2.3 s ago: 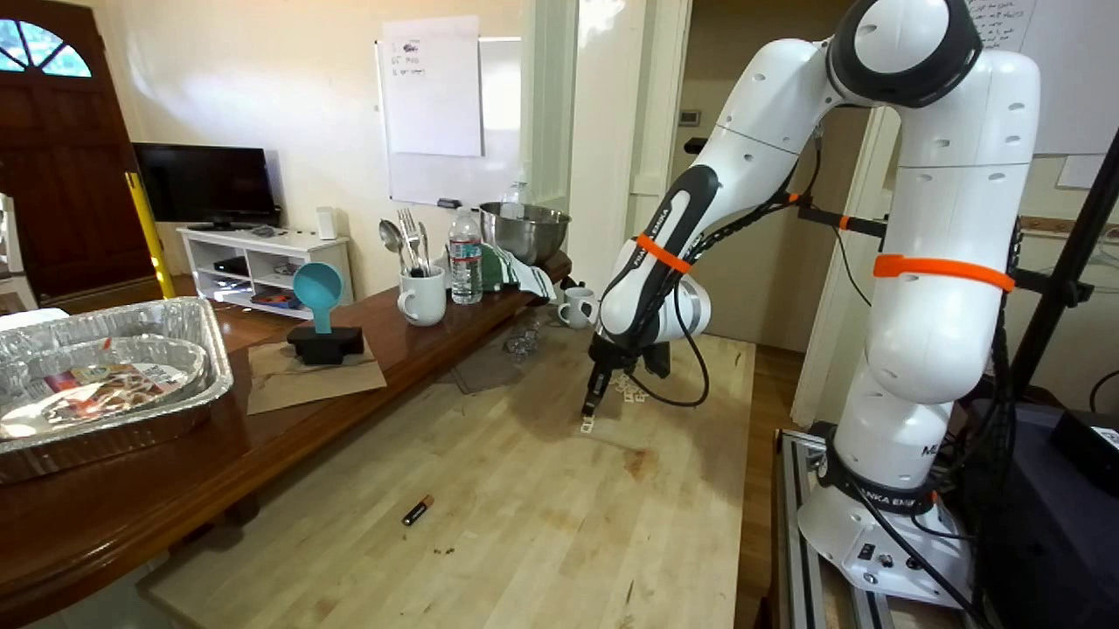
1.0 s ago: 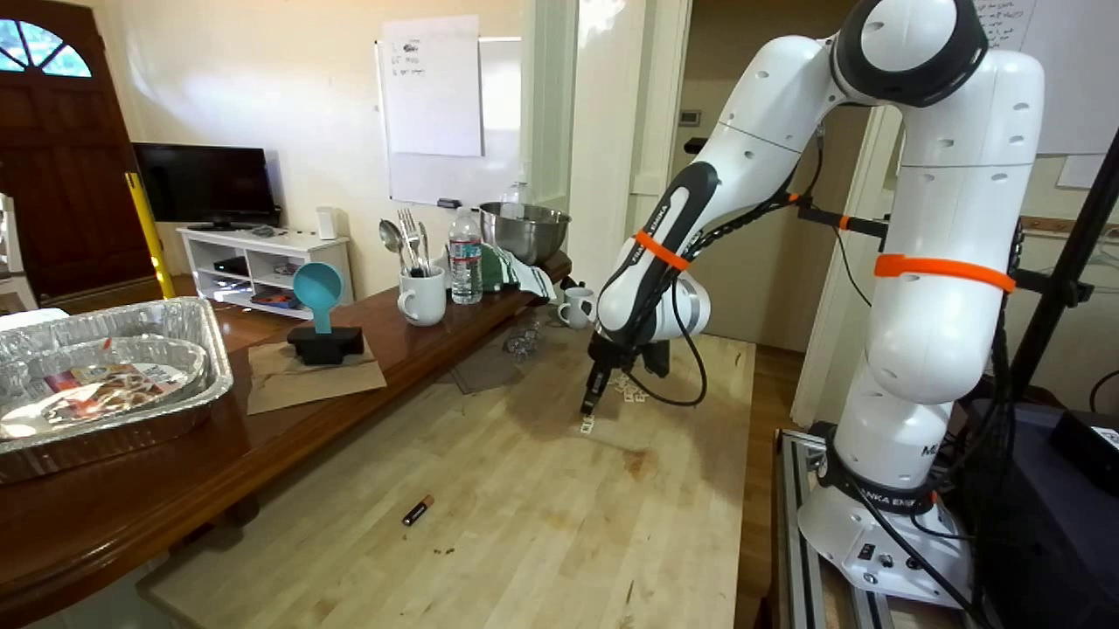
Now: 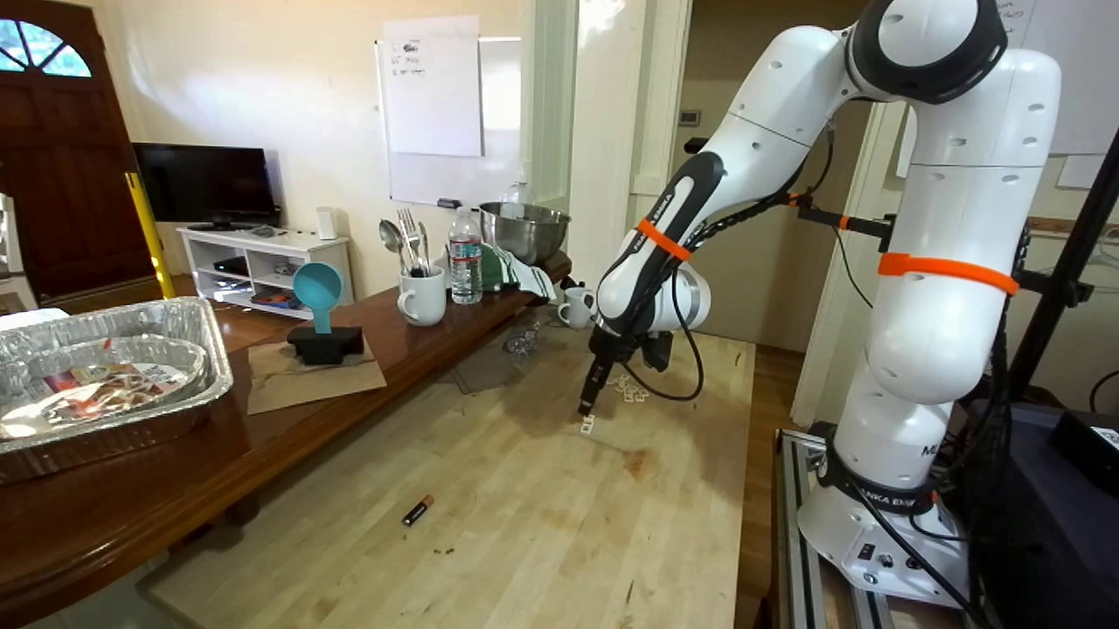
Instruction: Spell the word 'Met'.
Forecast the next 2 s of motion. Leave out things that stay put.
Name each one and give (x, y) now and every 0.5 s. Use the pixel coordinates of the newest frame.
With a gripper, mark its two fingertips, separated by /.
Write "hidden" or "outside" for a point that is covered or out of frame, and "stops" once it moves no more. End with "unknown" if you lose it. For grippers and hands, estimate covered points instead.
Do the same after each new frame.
gripper: (589, 401)/(584, 413) (591, 390)/(580, 412) (586, 386)/(577, 409) (585, 378)/(576, 402) (586, 372)/(577, 395)

